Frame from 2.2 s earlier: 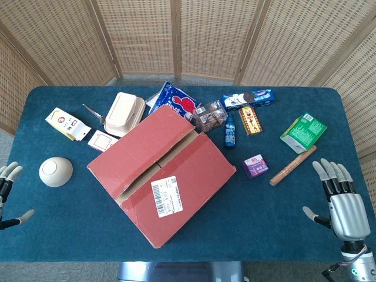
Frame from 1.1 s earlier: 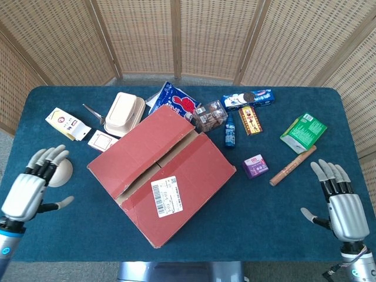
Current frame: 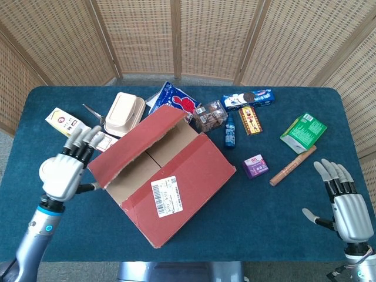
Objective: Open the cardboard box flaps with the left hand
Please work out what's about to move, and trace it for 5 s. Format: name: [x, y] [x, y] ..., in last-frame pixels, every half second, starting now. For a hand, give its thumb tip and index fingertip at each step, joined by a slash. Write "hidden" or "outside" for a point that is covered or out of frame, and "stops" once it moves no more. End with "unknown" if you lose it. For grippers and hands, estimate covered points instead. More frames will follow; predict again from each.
red cardboard box: [162, 175] [158, 169] [153, 164] [154, 165] [153, 164] [153, 164] [153, 164] [154, 165] [155, 166] [159, 171] [161, 175]
left robot hand: [104, 184]/[104, 135] [84, 156]/[75, 108] [73, 143]/[62, 97] [85, 157]/[80, 111] [111, 179]/[115, 132] [135, 193]/[146, 147] [156, 202]/[170, 154] [174, 210]/[191, 158] [194, 220]/[214, 164] [207, 230]/[230, 175] [199, 222]/[219, 171]

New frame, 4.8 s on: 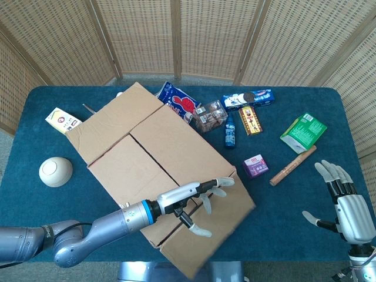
left robot hand: [211, 234]/[234, 182] [182, 203]/[197, 154] [157, 183]/[170, 140] [160, 175]/[175, 133] [164, 169]/[181, 125] [165, 152]/[184, 103] [182, 123]/[199, 75] [199, 116]/[218, 71] [201, 122]/[220, 80] [172, 147]/[172, 128] [172, 162]/[164, 148]

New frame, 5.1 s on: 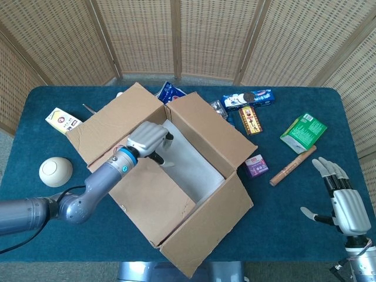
red cardboard box: [166, 170] [166, 170] [166, 170] [166, 170] [166, 170] [165, 171] [163, 173] [160, 177] stops
left robot hand: [174, 164]/[165, 150] [180, 173]/[166, 160] [176, 180]/[160, 167] [170, 186]/[156, 170] [157, 192]/[142, 178] [142, 203]/[126, 191] [129, 213]/[113, 202] [112, 216]/[96, 206] [102, 212]/[89, 196] [83, 177]/[95, 136] [41, 166]/[39, 120]
right robot hand: [301, 208]/[313, 160] [303, 208]/[315, 160] [302, 208]/[315, 160] [300, 209]/[311, 161] [297, 210]/[308, 162] [296, 210]/[306, 163] [296, 210]/[306, 163] [297, 209]/[307, 162] [296, 209]/[306, 162] [295, 210]/[304, 163] [293, 211]/[301, 164]

